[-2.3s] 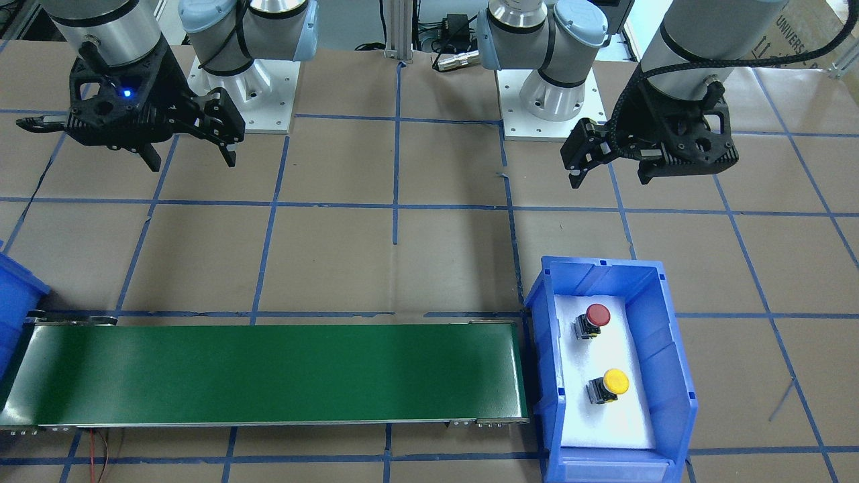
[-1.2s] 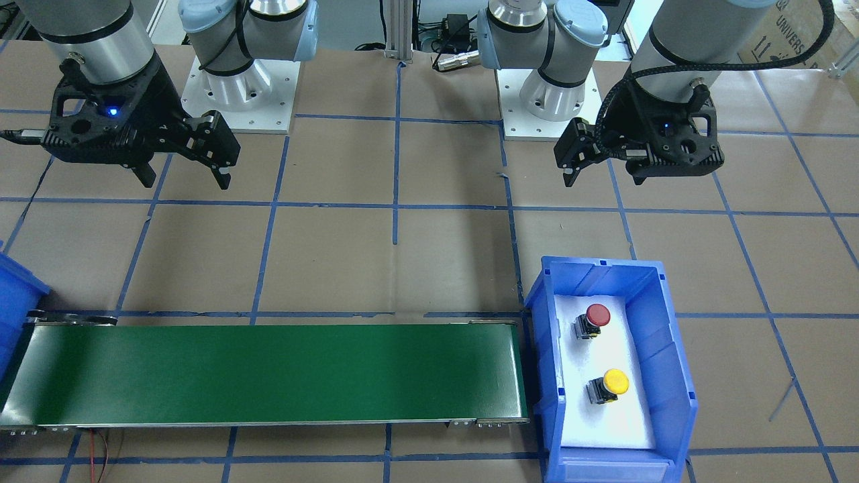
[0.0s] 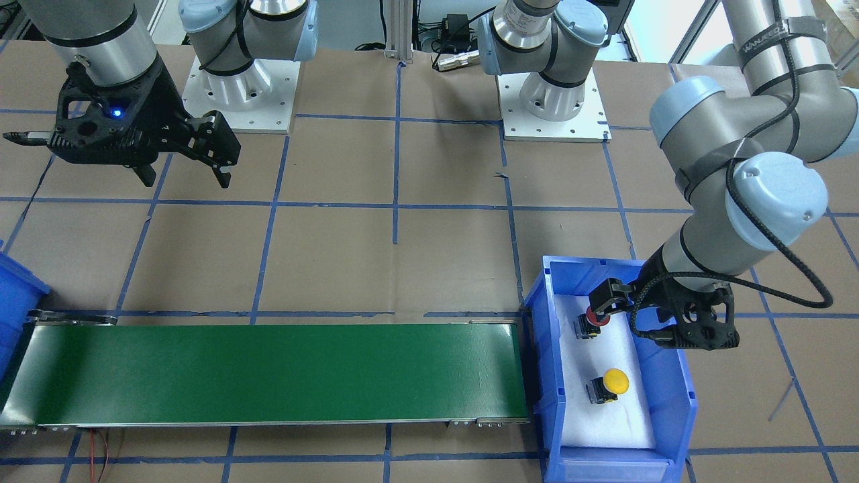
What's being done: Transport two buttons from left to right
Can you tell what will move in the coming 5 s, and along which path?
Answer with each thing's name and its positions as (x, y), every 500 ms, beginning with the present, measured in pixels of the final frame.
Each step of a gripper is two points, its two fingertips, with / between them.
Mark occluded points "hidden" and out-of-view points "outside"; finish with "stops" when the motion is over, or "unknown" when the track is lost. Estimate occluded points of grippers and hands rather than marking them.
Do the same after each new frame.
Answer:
red push button: (593, 319) (593, 319) (593, 319) (593, 320) (595, 321) (593, 319) (589, 314) (547, 327) (487, 348) (482, 352) (480, 354)
robot's left gripper: (657, 317)/(600, 317) (638, 321)/(585, 322) (626, 317)/(576, 321) (616, 310)/(570, 315) (602, 313)/(574, 316) (605, 312)/(589, 314) (611, 306)/(593, 308) (536, 323)/(516, 325) (490, 340)/(473, 342) (487, 343)/(470, 345) (488, 346)/(467, 349)

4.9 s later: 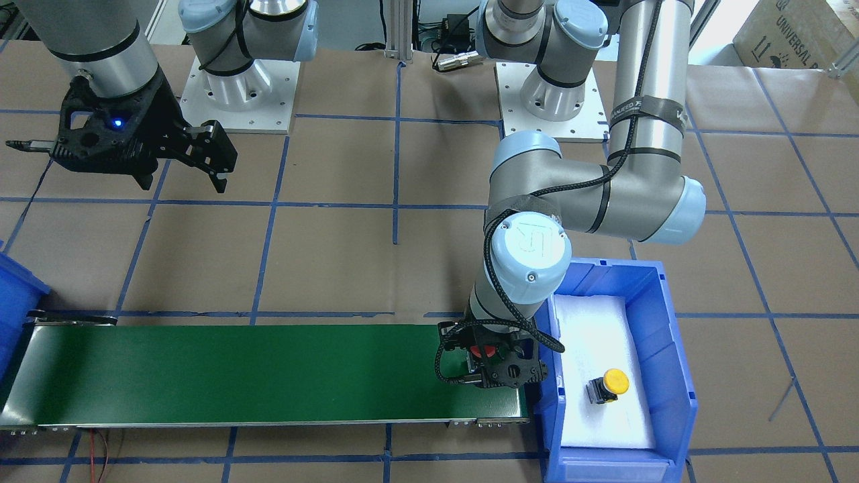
red push button: (481, 354) (478, 355) (475, 355) (468, 356) (460, 356) (452, 356) (443, 356) (434, 356) (426, 356) (417, 356) (408, 357)
yellow push button: (609, 385) (609, 385) (609, 385) (609, 385) (609, 385) (609, 385) (609, 385) (610, 373) (610, 361) (594, 349) (548, 337)
robot's left gripper: (487, 346)/(468, 348) (512, 350)/(462, 357) (577, 359)/(518, 369) (645, 374)/(586, 377) (653, 375)/(599, 377) (647, 377)/(595, 381) (641, 379)/(592, 383) (628, 385)/(598, 388) (629, 377)/(605, 379) (608, 341)/(581, 343) (557, 328)/(529, 331)

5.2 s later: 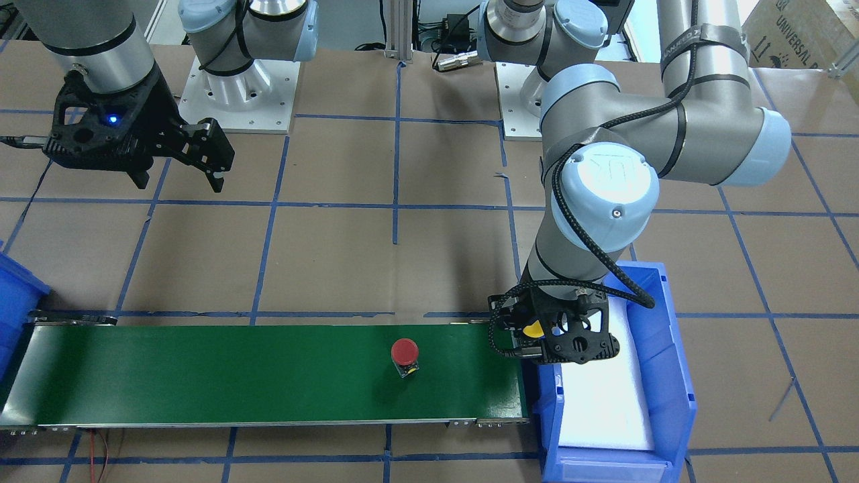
red push button: (405, 357) (396, 357) (387, 357) (377, 357) (368, 357) (359, 357) (349, 358) (340, 358) (330, 358) (320, 358) (311, 358)
yellow push button: (532, 333) (512, 345) (493, 357) (475, 367) (464, 365) (454, 364) (445, 364) (435, 364) (425, 364) (416, 364) (406, 364)
robot's left gripper: (546, 330)/(518, 333) (516, 350)/(489, 354) (497, 362)/(472, 366) (506, 357)/(464, 363) (536, 324)/(475, 331) (604, 244)/(542, 252) (631, 184)/(568, 190) (634, 193)/(570, 196) stops
robot's right gripper: (217, 187)/(149, 184) (216, 187)/(148, 184) (218, 185)/(150, 183) (221, 186)/(153, 184) (221, 186)/(153, 184) (221, 186)/(153, 184) (220, 193)/(152, 191) (202, 205)/(130, 205) (132, 220)/(52, 237) (121, 253)/(52, 292) (131, 264)/(72, 308)

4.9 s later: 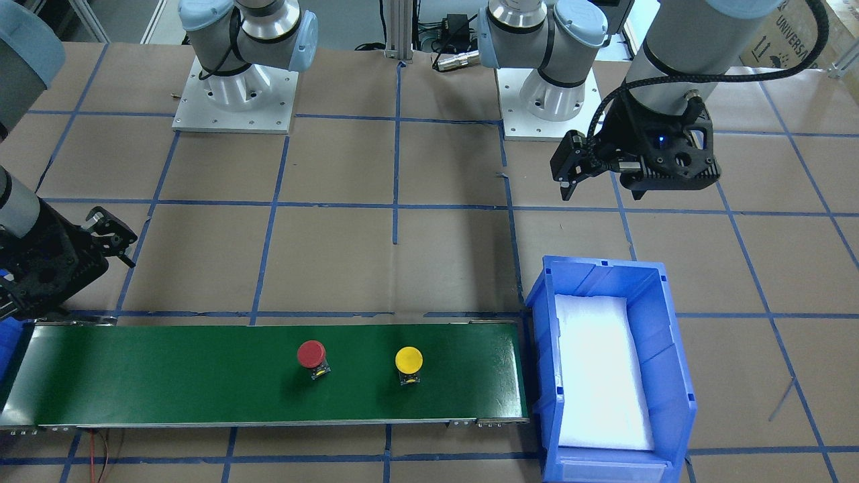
red push button: (313, 358) (303, 358) (294, 358) (285, 359) (277, 360) (266, 360) (257, 360) (247, 360) (238, 360) (229, 360) (220, 360)
yellow push button: (408, 364) (399, 364) (389, 364) (381, 364) (372, 365) (363, 365) (353, 365) (344, 365) (335, 365) (325, 365) (316, 365)
robot's right gripper: (130, 264)/(70, 307) (128, 267)/(75, 316) (126, 269)/(78, 320) (124, 271)/(78, 324) (127, 275)/(82, 328) (128, 277)/(84, 330) (129, 276)/(84, 329) (126, 275)/(81, 328) (126, 274)/(81, 327) (108, 284)/(65, 340) (63, 314)/(26, 375)

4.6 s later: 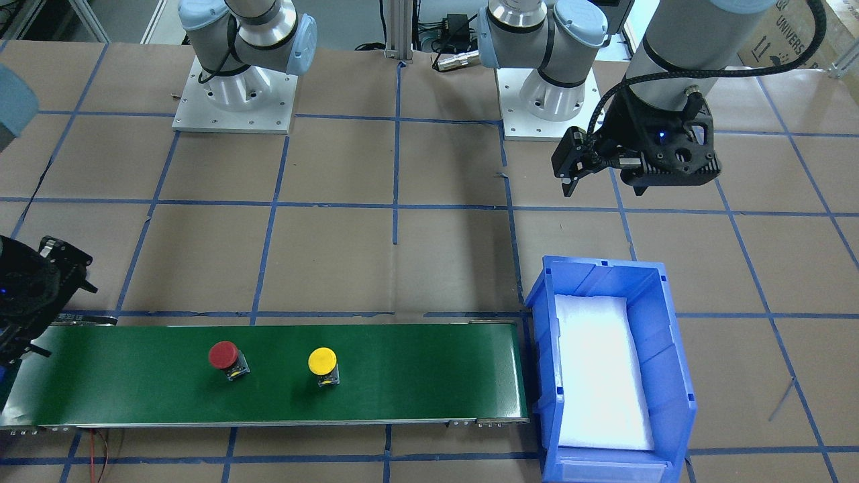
red push button: (227, 360) (218, 360) (209, 360) (200, 360) (191, 360) (183, 360) (174, 360) (165, 360) (156, 360) (147, 360) (138, 360)
yellow push button: (323, 365) (315, 365) (306, 366) (297, 366) (289, 366) (280, 366) (271, 366) (262, 366) (253, 366) (245, 366) (236, 366)
robot's right gripper: (94, 291)/(51, 348) (64, 318)/(27, 379) (69, 321)/(37, 381) (70, 317)/(38, 377) (67, 314)/(37, 375) (68, 315)/(41, 376) (71, 316)/(46, 376) (71, 316)/(47, 376) (73, 312)/(49, 372) (77, 313)/(54, 372) (92, 316)/(72, 375)

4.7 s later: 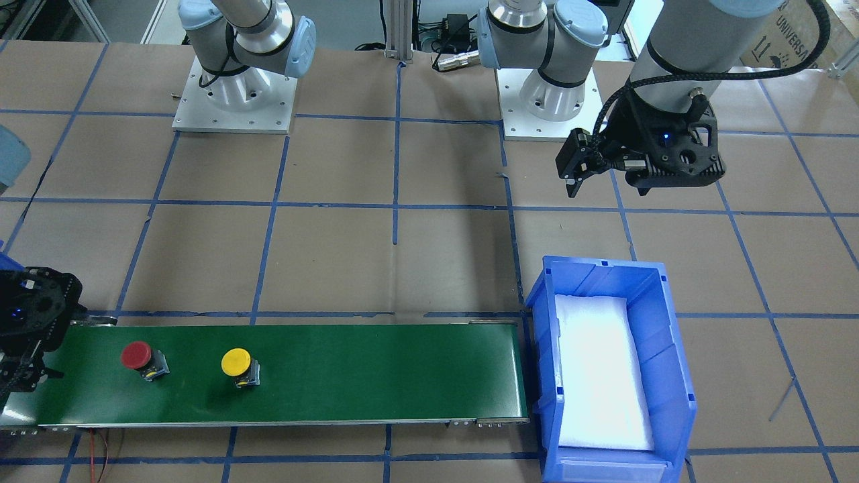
red push button: (142, 360) (134, 360) (125, 360) (117, 360) (107, 362) (98, 365) hidden hidden hidden hidden hidden
yellow push button: (240, 366) (231, 366) (223, 366) (213, 366) (203, 366) (194, 366) (184, 367) (175, 367) (166, 367) (156, 368) (147, 368)
robot's right gripper: (82, 313)/(60, 373) (98, 325)/(84, 383) (94, 347)/(94, 402) (94, 349)/(97, 403) (101, 350)/(105, 401) (102, 356)/(105, 394) (70, 365)/(70, 392) outside outside outside outside

